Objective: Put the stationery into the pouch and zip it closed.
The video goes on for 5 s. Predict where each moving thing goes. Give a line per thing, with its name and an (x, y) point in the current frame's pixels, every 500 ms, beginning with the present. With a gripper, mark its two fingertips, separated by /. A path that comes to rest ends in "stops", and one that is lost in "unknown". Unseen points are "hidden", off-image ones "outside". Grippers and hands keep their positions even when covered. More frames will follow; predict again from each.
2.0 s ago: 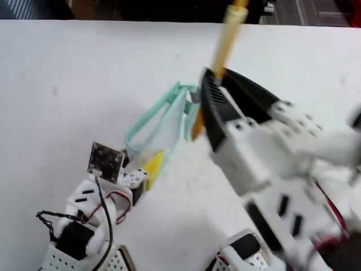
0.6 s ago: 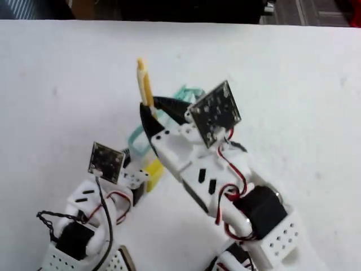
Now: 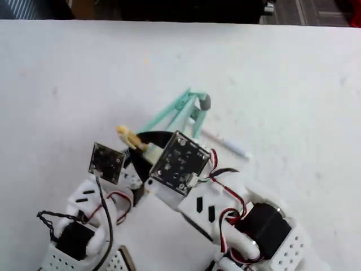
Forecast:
translucent mesh pouch with teal zipper: (164, 133) (164, 133) (163, 132) (163, 132) (161, 131) (161, 131) (158, 131) (155, 132) (155, 132) (147, 129) (146, 129)
orange pen: (141, 147) (148, 138) (155, 129) (160, 124) hidden hidden hidden hidden hidden hidden hidden
left gripper: (162, 151)/(168, 155) (161, 151)/(167, 155) (161, 150)/(167, 154) (161, 150)/(166, 153) (161, 149)/(166, 153) (160, 147)/(166, 151) (154, 146)/(160, 150) (150, 145)/(156, 148) (150, 145)/(156, 148) (143, 142)/(149, 145) (142, 141)/(148, 143)
right gripper: (129, 145)/(137, 134) (137, 136)/(151, 119) (144, 128)/(166, 104) (146, 127)/(169, 101) (141, 130)/(155, 113) (184, 107)/(203, 93) (216, 107)/(236, 104) (218, 115)/(236, 112) (216, 120)/(232, 116) (216, 124)/(232, 120) (212, 130)/(228, 124)

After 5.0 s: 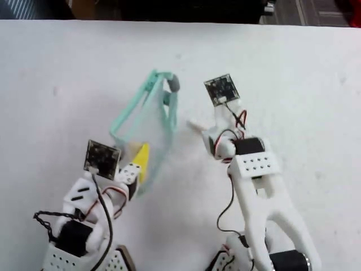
translucent mesh pouch with teal zipper: (146, 129) (130, 125) (133, 125) (148, 124) (161, 127) (162, 127) (164, 128) (165, 129) stops
pale pink and blue pen: (220, 141) (220, 141) (220, 141) (221, 141) (224, 142) (224, 142) (225, 142) hidden hidden (244, 121) (221, 124)
left gripper: (142, 141)/(148, 143) (129, 134)/(135, 136) (131, 135)/(138, 137) (144, 140)/(150, 143) (157, 146)/(162, 150) (158, 147)/(164, 151) (160, 148)/(166, 152) (162, 149)/(168, 153) (164, 150)/(169, 154) stops
right gripper: (212, 130)/(228, 124) (208, 137)/(223, 129) (206, 141)/(220, 131) (209, 141)/(220, 133) (217, 138)/(224, 134) (218, 138)/(224, 134) (219, 137)/(225, 134) (225, 128)/(232, 125) (230, 118)/(240, 113) (234, 110)/(247, 105) (212, 119)/(226, 113)

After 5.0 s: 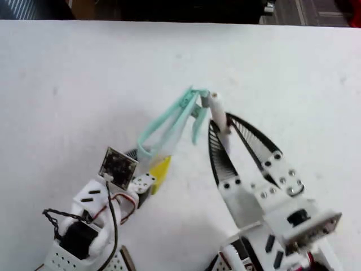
translucent mesh pouch with teal zipper: (168, 130) (168, 131) (168, 132) (168, 132) (168, 132) (168, 131) (168, 131) (168, 131) (167, 130) (172, 119) (194, 121)
pale pink and blue pen: (221, 124) (163, 85) (159, 96) hidden hidden hidden hidden hidden hidden hidden hidden
left gripper: (166, 151)/(171, 155) (168, 154)/(174, 158) (168, 154)/(174, 159) (168, 154)/(173, 159) (167, 154)/(173, 159) (167, 154)/(172, 158) (166, 153)/(172, 158) (167, 153)/(172, 158) (163, 151)/(172, 160) (144, 149)/(166, 163) (113, 139)/(144, 150)
right gripper: (212, 119)/(226, 113) (151, 76)/(165, 67) (145, 86)/(158, 78) (152, 99)/(171, 87) (154, 103)/(183, 86) (156, 107)/(195, 85) (161, 100)/(203, 87) (161, 115)/(197, 102) (159, 124)/(178, 113) (171, 115)/(178, 108) (190, 123)/(195, 115)

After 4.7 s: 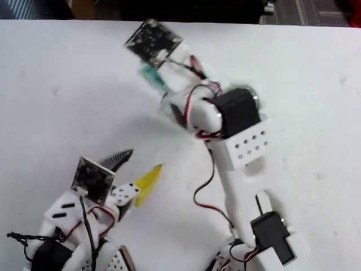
translucent mesh pouch with teal zipper: (176, 112) (205, 128) (209, 155) (206, 168) (209, 166) (209, 166) (207, 167) (205, 165) (202, 165) (195, 154) (188, 141)
pale pink and blue pen: hidden hidden hidden (225, 158) (225, 158) (225, 158) (223, 159) hidden hidden hidden (208, 141)
left gripper: (133, 150)/(162, 164) (100, 132)/(132, 141) (103, 119)/(132, 125) (138, 140)/(156, 153) (144, 154)/(160, 173) (142, 163)/(158, 185) (160, 169)/(173, 204) (175, 162)/(183, 198) (179, 164)/(184, 184) (174, 159)/(180, 172) (166, 150)/(171, 154)
right gripper: (178, 109)/(184, 102) (199, 132)/(202, 124) (200, 166)/(199, 158) (203, 182)/(202, 173) (209, 179)/(208, 171) (208, 178)/(207, 169) (204, 179)/(203, 171) (199, 176)/(198, 168) (193, 170)/(191, 158) (202, 141)/(224, 106) (200, 173)/(215, 153)

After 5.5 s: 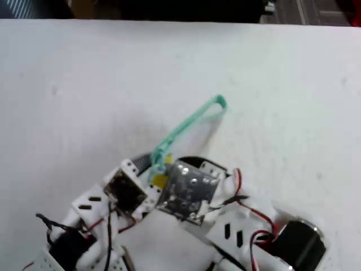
translucent mesh pouch with teal zipper: (188, 141) (186, 140) (182, 137) (186, 137) (182, 139) (181, 140) (183, 141) (184, 142) (185, 142) (184, 140) (183, 139)
orange pen: hidden hidden hidden (199, 129) (194, 132) (194, 135) (195, 139) (197, 143) (198, 142) stops
right gripper: (169, 176)/(178, 159) (155, 168)/(161, 155) (151, 160)/(155, 152) (161, 158)/(165, 151) (162, 161)/(166, 153) (175, 147)/(180, 140) (192, 129)/(197, 123) (209, 111)/(215, 105) (232, 101)/(239, 96) (259, 88)/(283, 81) (255, 90)/(284, 81)

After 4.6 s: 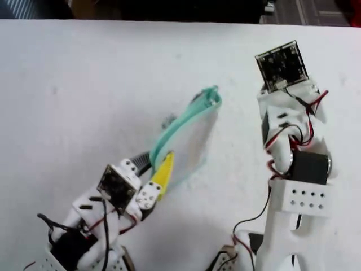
translucent mesh pouch with teal zipper: (184, 140) (183, 139) (179, 138) (180, 139) (180, 140) (178, 139) (176, 137) (149, 120) (191, 118) (193, 143) (186, 144)
orange pen: (197, 139) (197, 139) (197, 139) hidden hidden hidden (188, 135) hidden (201, 103) (193, 128) (187, 128)
pale pink and blue pen: (205, 139) (204, 138) (201, 136) hidden hidden hidden hidden hidden (201, 113) (192, 141) (185, 142)
small white glue stick: hidden hidden hidden hidden hidden hidden hidden hidden (166, 129) (155, 133) (148, 133)
left gripper: (167, 147)/(173, 152) (165, 146)/(170, 150) (161, 143)/(167, 147) (163, 146)/(168, 151) (164, 149)/(169, 155) (163, 149)/(170, 155) (162, 148)/(171, 155) (134, 149)/(162, 162) (123, 133)/(153, 141) (123, 130)/(153, 136) (124, 130)/(153, 137)
right gripper: (265, 85)/(293, 77) (252, 91)/(282, 82) (228, 105)/(259, 92) (195, 114)/(230, 101) (163, 123)/(201, 109) (162, 122)/(187, 112) (170, 117)/(178, 113) (148, 96)/(156, 91) (227, 87)/(234, 86) (242, 128)/(250, 128) (234, 130)/(255, 131)

